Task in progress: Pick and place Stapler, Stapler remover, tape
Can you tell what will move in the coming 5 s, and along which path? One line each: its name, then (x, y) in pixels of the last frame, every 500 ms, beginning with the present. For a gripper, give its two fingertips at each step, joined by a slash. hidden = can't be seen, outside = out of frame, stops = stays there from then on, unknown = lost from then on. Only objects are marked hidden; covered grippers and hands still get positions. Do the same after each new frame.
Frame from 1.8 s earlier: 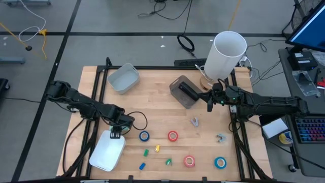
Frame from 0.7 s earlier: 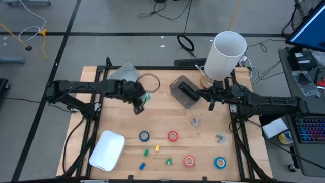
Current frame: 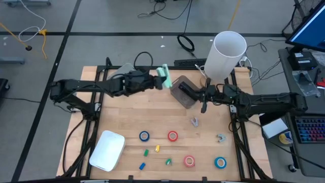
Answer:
mint green stapler: (164, 76) (173, 68) (176, 64) (175, 66) (176, 69) (177, 70) (179, 68) (181, 65) (181, 67) stops
robot's left gripper: (165, 76)/(167, 76) (173, 68)/(175, 67) (175, 65)/(177, 64) (174, 67)/(177, 66) (176, 71)/(179, 71) (177, 71)/(179, 71) (179, 68)/(181, 67) (182, 67)/(183, 65) (182, 69)/(183, 68) stops
robot's right gripper: (189, 91)/(189, 91) (192, 83)/(195, 79) (189, 82)/(194, 75) (181, 79)/(188, 71) (179, 82)/(186, 73) (181, 82)/(187, 72) (185, 79)/(191, 71) (185, 78)/(188, 71) (182, 77)/(185, 71) (183, 74)/(185, 72) (183, 74)/(185, 72)

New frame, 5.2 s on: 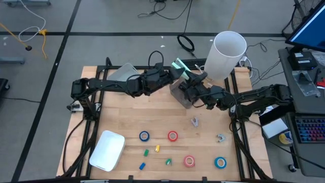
mint green stapler: (181, 69) (185, 68) (185, 75) (181, 85) (182, 88) (181, 92) (181, 95) (182, 96) stops
robot's left gripper: (181, 70)/(185, 67) (176, 75)/(183, 75) (156, 87)/(164, 91) (149, 87)/(158, 91) (150, 86)/(159, 91) (150, 85)/(159, 90) (150, 85)/(158, 89) (150, 85)/(158, 89) (153, 92)/(160, 98) (151, 118)/(155, 127) (143, 142)/(152, 145)
robot's right gripper: (184, 74)/(186, 71) (188, 72)/(191, 69) (185, 81)/(187, 78) (182, 90)/(184, 87) (184, 90)/(187, 88) (183, 94)/(185, 92) (182, 97)/(185, 94) (182, 96)/(185, 92) (186, 92)/(188, 89) (195, 98)/(195, 97) (197, 102)/(197, 102)

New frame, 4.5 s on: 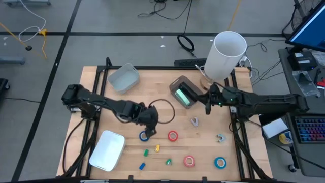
small green stapler: (146, 152) hidden hidden hidden hidden hidden hidden (170, 136) (174, 135) stops
robot's left gripper: (151, 118)/(155, 127) (143, 142)/(152, 145) (142, 153)/(151, 156) (140, 150)/(149, 153) (141, 151)/(149, 154) (143, 153)/(147, 155) (148, 152)/(151, 154) (171, 138)/(173, 140) (178, 129)/(180, 131) (179, 136)/(180, 138) (177, 137)/(178, 139)
robot's right gripper: (195, 98)/(195, 97) (197, 102)/(197, 102) (197, 104)/(197, 103) (197, 104)/(197, 103) (197, 104)/(197, 103) (197, 104)/(197, 103) (197, 104)/(197, 103) (198, 120)/(197, 118) (191, 124)/(187, 119) (185, 129)/(180, 121) (181, 134)/(176, 125)

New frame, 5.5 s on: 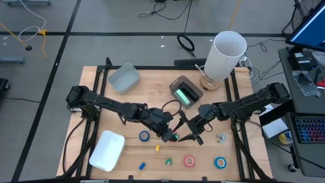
small green stapler: (176, 136) (175, 136) (175, 137) (175, 137) (175, 137) (174, 137) (174, 136) (173, 134) (173, 130) (175, 115) (178, 101)
robot's left gripper: (176, 140)/(177, 141) (175, 139)/(177, 141) (175, 140)/(176, 141) (175, 141)/(176, 142) (175, 140)/(176, 142) (174, 140)/(175, 141) (173, 138)/(175, 140) (174, 130)/(178, 135) (168, 121)/(172, 127) (158, 116)/(163, 123) (158, 112)/(163, 120)
robot's right gripper: (178, 141)/(172, 132) (178, 141)/(173, 133) (175, 140)/(171, 134) (174, 139)/(172, 135) (173, 138)/(172, 136) (174, 138)/(173, 136) (174, 137)/(172, 135) (173, 133)/(172, 132) (174, 129)/(173, 128) (176, 114)/(176, 112) (183, 91)/(183, 90)

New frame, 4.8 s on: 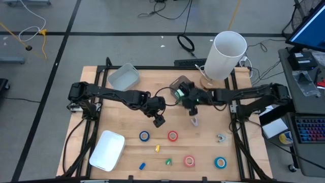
small green stapler: (178, 101) hidden hidden hidden hidden (191, 102) stops
robot's left gripper: (157, 113)/(163, 120) (157, 107)/(162, 115) (155, 106)/(159, 112) (153, 106)/(158, 112) (153, 105)/(158, 111) (154, 107)/(158, 113) (153, 125)/(156, 130) (155, 133)/(161, 138) (155, 146)/(164, 151) (153, 145)/(162, 150) (152, 150)/(161, 154)
robot's right gripper: (181, 99)/(181, 97) (188, 89)/(188, 87) (192, 96)/(192, 95) (193, 100)/(193, 98) (193, 100)/(193, 96) (194, 98)/(193, 93) (196, 100)/(196, 95) (200, 103)/(200, 97) (200, 105)/(200, 99) (201, 108)/(200, 102) (201, 108)/(200, 102)

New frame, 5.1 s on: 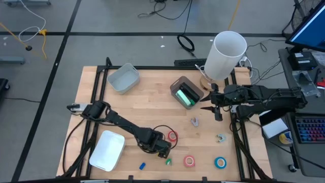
yellow staple remover: hidden hidden hidden hidden hidden hidden hidden (160, 117) hidden (167, 116) (168, 115)
robot's left gripper: (152, 150)/(161, 154) (154, 149)/(160, 152) (158, 148)/(160, 149) (161, 144)/(162, 145) (161, 132)/(162, 133) (159, 114)/(161, 117) (155, 114)/(156, 121) (159, 114)/(159, 121) (163, 113)/(163, 120) (162, 111)/(163, 118) (166, 111)/(166, 118)

